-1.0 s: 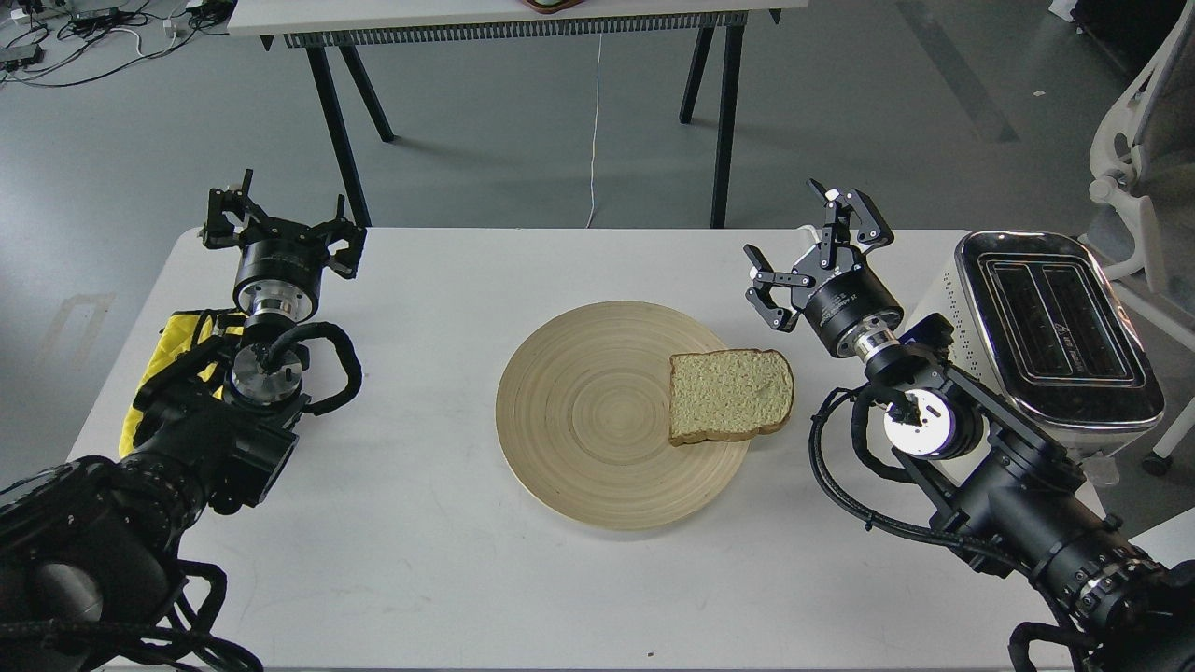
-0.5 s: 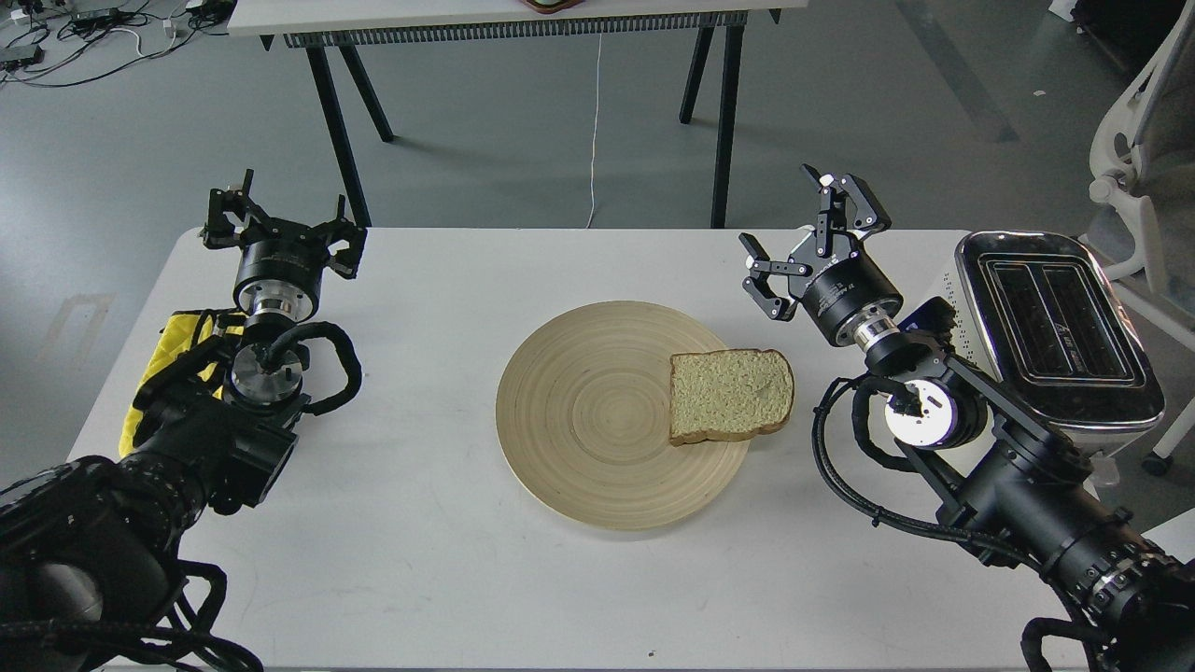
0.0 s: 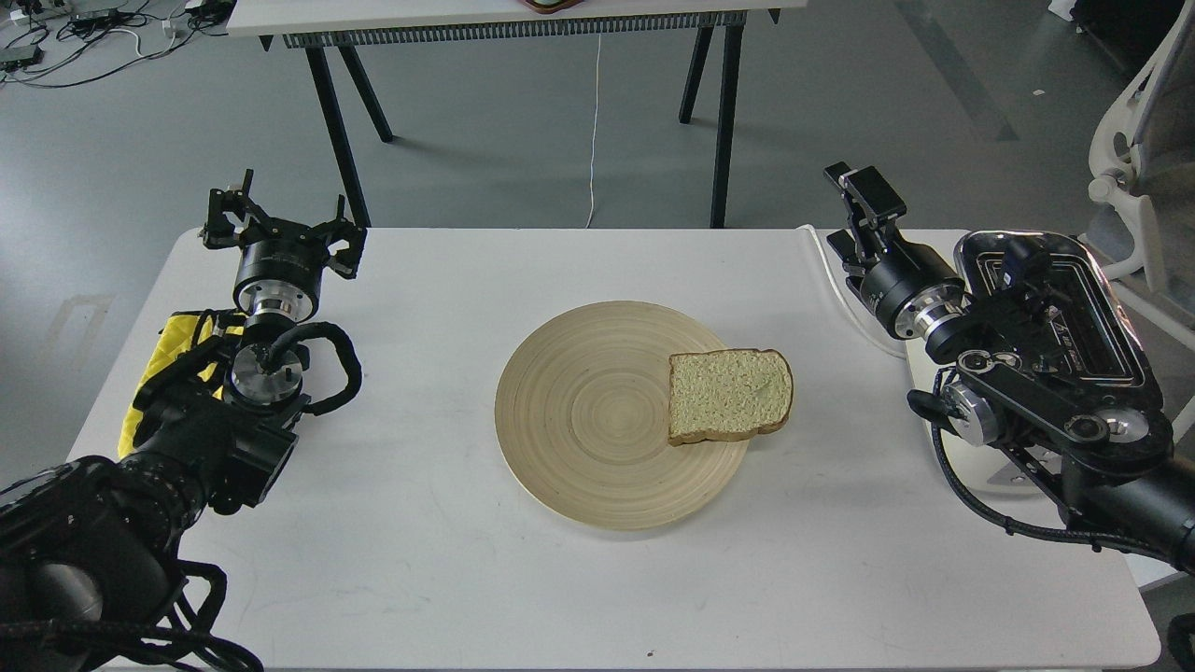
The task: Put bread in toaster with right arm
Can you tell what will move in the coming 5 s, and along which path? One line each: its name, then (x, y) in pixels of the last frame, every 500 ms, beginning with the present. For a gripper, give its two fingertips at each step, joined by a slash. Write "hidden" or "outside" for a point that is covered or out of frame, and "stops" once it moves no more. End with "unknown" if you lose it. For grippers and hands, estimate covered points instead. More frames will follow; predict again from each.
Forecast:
slice of bread: (730, 396) (730, 396) (730, 396) (723, 396) (752, 339) (829, 254) hidden (1182, 139) (1130, 230) (1100, 272) (1102, 278)
right gripper: (831, 170)/(833, 237) (812, 266)/(831, 321) (777, 331)/(801, 382) (754, 355)/(770, 378) (796, 305)/(807, 323) (887, 224)/(895, 239) outside outside outside (1161, 237)/(1173, 256) (1170, 237)/(1179, 254)

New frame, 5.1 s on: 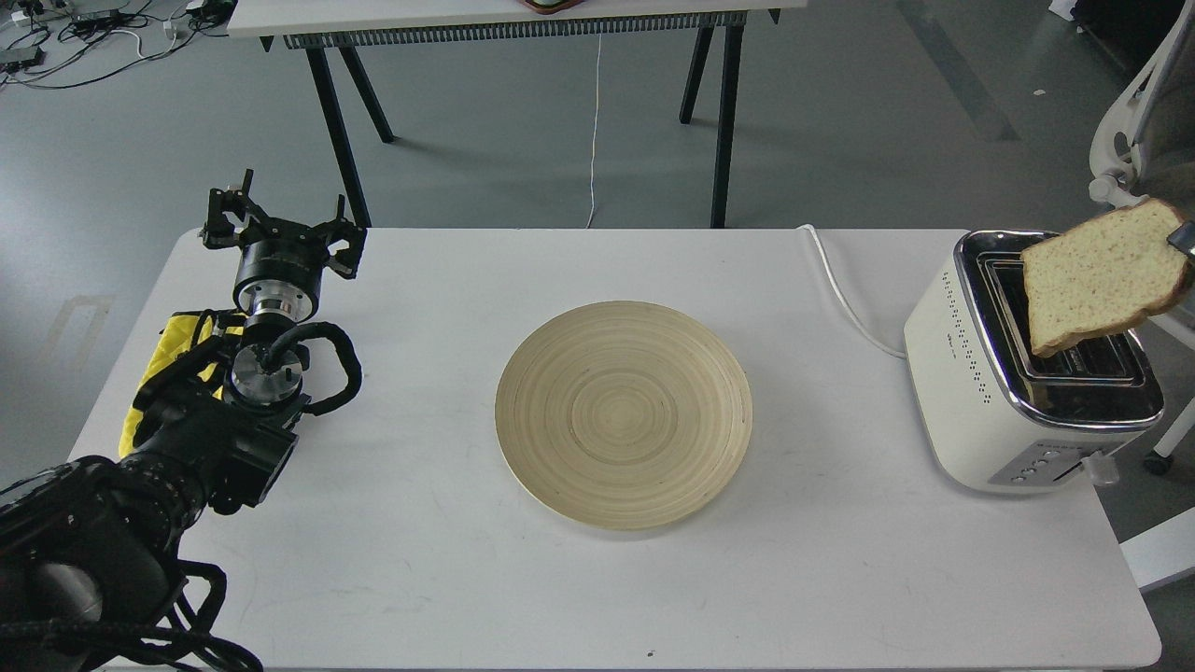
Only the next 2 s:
slice of bread: (1103, 278) (1074, 300) (1033, 315) stops
right gripper: (1171, 237)/(1180, 254) (1124, 263)/(1134, 280) (1098, 215)/(1111, 260) (954, 169)/(941, 230) (815, 128)/(776, 204)

